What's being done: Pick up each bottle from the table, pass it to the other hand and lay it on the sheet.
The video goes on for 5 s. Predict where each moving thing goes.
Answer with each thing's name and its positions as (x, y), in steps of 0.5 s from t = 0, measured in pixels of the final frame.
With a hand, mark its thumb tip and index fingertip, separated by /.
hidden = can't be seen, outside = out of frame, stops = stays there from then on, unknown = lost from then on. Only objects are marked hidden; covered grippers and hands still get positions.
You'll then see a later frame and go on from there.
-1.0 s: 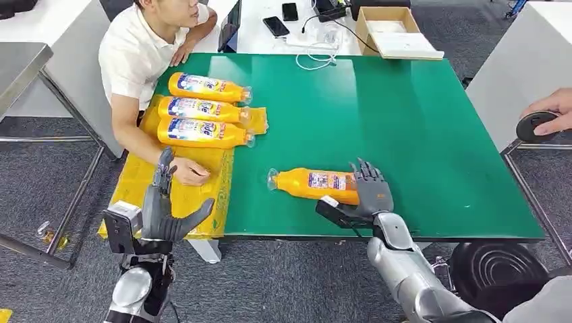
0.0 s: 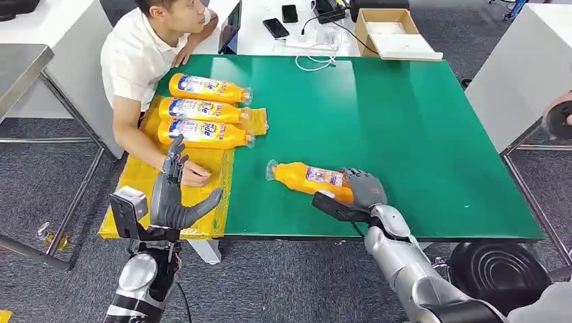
orange detergent bottle: (316, 181) (300, 178) (275, 180) (245, 186) (218, 191) (198, 197) (190, 202) (202, 209) (199, 203) (170, 200) (173, 193)
left robot hand: (220, 190)/(181, 137) (216, 205)/(178, 154) (217, 211)/(181, 160) (222, 211)/(188, 157) (225, 211)/(197, 158) (221, 213)/(211, 170) (224, 217)/(221, 181) (237, 224)/(223, 188) (223, 218)/(189, 180) (185, 217)/(177, 179) (189, 206)/(179, 173)
right robot hand: (325, 197)/(341, 170) (318, 200)/(327, 170) (299, 207)/(306, 172) (272, 215)/(279, 173) (248, 222)/(255, 175) (231, 228)/(238, 178) (218, 239)/(229, 185) (211, 258)/(233, 195) (247, 278)/(272, 214) (250, 266)/(282, 206) (251, 266)/(284, 208)
human hand (person in white shirt) on the left: (209, 173)/(206, 181) (209, 173)/(205, 181) (200, 171)/(197, 180) (187, 168)/(184, 178) (174, 166)/(171, 177) (158, 168)/(153, 177) (149, 169)/(143, 179) (149, 171)/(143, 181) (134, 186)/(126, 188) (122, 189)/(105, 204) (128, 188)/(110, 208)
bystander's hand: (568, 120)/(545, 110) outside outside outside outside outside outside outside outside (540, 139)/(526, 144) (526, 152)/(513, 160)

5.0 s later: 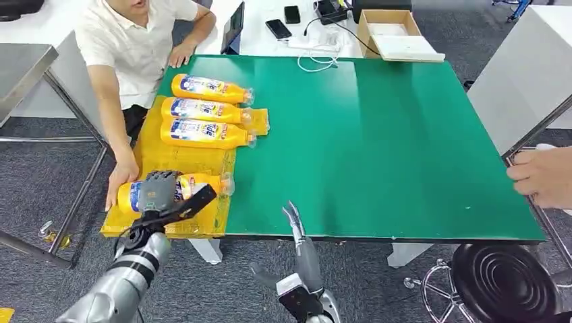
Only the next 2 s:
orange detergent bottle: (173, 193) (182, 193) (189, 193) (188, 194) (186, 196)
left robot hand: (189, 206)/(179, 173) (199, 208)/(195, 168) (214, 208)/(211, 163) (220, 200)/(210, 160) (221, 206)/(196, 160)
human hand (person in white shirt) on the left: (128, 188)/(110, 208) (130, 191)/(116, 205) (131, 193)/(122, 203) (134, 164)/(125, 172) (159, 46)/(154, 39)

